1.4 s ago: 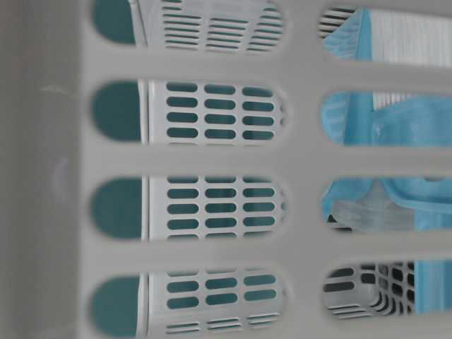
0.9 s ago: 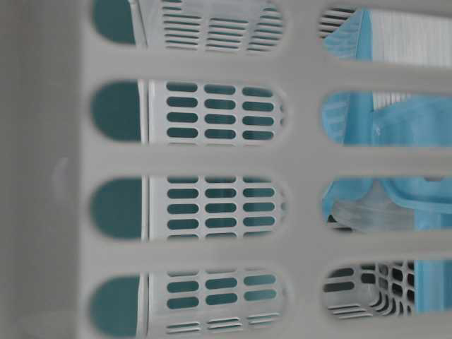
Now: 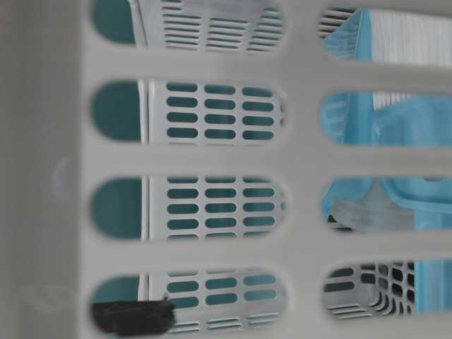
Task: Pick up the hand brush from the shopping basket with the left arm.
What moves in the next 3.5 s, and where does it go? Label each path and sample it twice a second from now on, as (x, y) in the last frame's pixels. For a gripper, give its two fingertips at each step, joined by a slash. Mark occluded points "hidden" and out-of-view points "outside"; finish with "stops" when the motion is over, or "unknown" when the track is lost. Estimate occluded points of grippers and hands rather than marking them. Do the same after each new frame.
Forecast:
blue hand brush with white bristles: (421, 150) (421, 150) (421, 150) (421, 150) (421, 149) (422, 148) (376, 144) (318, 138)
black robot gripper: (172, 307)/(172, 322) (224, 290)/(219, 318) (319, 286)/(343, 311) (415, 299)/(421, 298) (451, 294)/(451, 280) (451, 279)/(451, 259) (433, 274)/(428, 254) (409, 273)/(397, 254)

